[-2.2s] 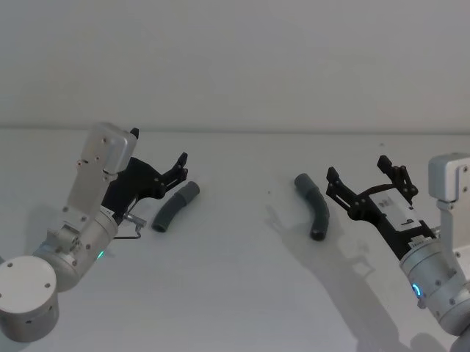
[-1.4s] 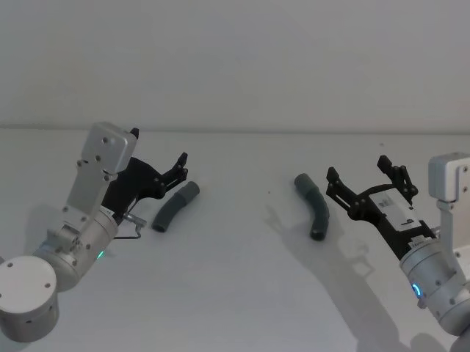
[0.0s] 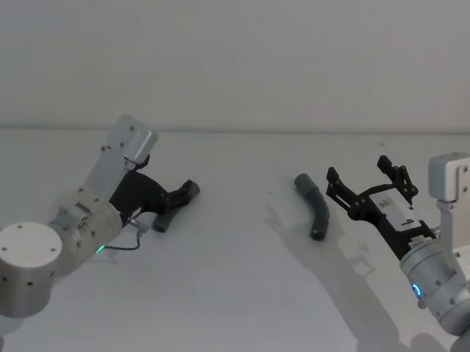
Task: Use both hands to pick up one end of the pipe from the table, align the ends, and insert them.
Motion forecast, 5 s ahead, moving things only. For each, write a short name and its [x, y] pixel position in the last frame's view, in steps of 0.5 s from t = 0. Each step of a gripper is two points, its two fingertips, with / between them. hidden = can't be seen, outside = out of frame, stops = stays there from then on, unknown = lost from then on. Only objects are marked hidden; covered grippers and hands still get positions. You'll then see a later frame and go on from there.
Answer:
robot's left gripper: [149, 155]/[189, 182] [148, 175]/[186, 200] [154, 180]/[191, 205] [156, 181]/[193, 204] [159, 177]/[195, 200] [160, 178]/[196, 200] [160, 181]/[195, 203] [167, 186]/[188, 199] [170, 189]/[183, 197] stops
robot's right gripper: [331, 171]/[380, 159] [331, 171]/[380, 159] [331, 171]/[380, 159] [331, 171]/[380, 159] [331, 171]/[380, 159] [331, 171]/[380, 159] [331, 171]/[380, 159] [331, 171]/[380, 159] [331, 171]/[380, 159] [331, 171]/[379, 159] [313, 182]/[359, 165]

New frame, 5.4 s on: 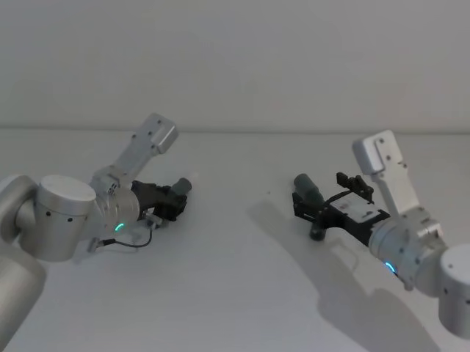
gray hose with white connector: [173, 198] [173, 198] [173, 198] [173, 198] [173, 198] [173, 198] [173, 198] [175, 197] [188, 176] [200, 157] [200, 152]
gray corrugated hose: [316, 205] [316, 205] [316, 205] [316, 205] [316, 205] [313, 204] [310, 204] [310, 203] [311, 190] [312, 182] [311, 195]
robot's left gripper: [170, 190]/[183, 198] [170, 190]/[183, 198] [170, 190]/[183, 198] [170, 190]/[183, 198] [170, 190]/[183, 198] [170, 190]/[183, 198] [170, 190]/[183, 198] [171, 189]/[184, 197] [188, 165]/[200, 174] [202, 146]/[213, 158] [203, 141]/[212, 155]
robot's right gripper: [296, 196]/[339, 176] [292, 198]/[331, 179] [293, 201]/[331, 183] [291, 206]/[329, 189] [289, 208]/[327, 194] [293, 207]/[319, 196] [302, 204]/[313, 200] [302, 204]/[312, 200] [302, 189]/[313, 184] [304, 182]/[313, 174] [305, 199]/[313, 188]

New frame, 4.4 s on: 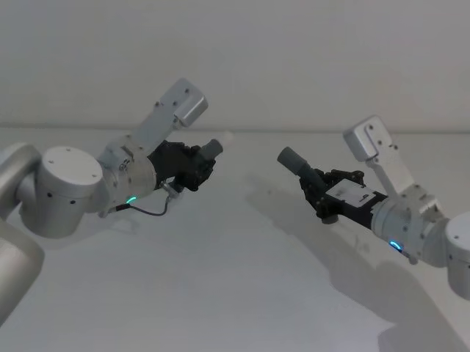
gray hose with white connector: [200, 159] [201, 151] [200, 156] [202, 175] [201, 191] [201, 200] [200, 203] stops
gray corrugated hose: [312, 180] [311, 190] [311, 208] [312, 216] [312, 218] [308, 217] [304, 216] [301, 214] [299, 213] stops
robot's left gripper: [200, 150]/[212, 161] [203, 141]/[213, 154] [205, 146]/[212, 161] [209, 163]/[212, 180] [211, 181]/[211, 199] [211, 191]/[210, 209] [210, 195]/[209, 213] stops
robot's right gripper: [303, 181]/[314, 174] [305, 193]/[313, 183] [307, 215]/[312, 202] [309, 224]/[313, 210] [308, 226]/[312, 211] [304, 225]/[308, 211] [299, 224]/[303, 210] [296, 223]/[300, 209] stops

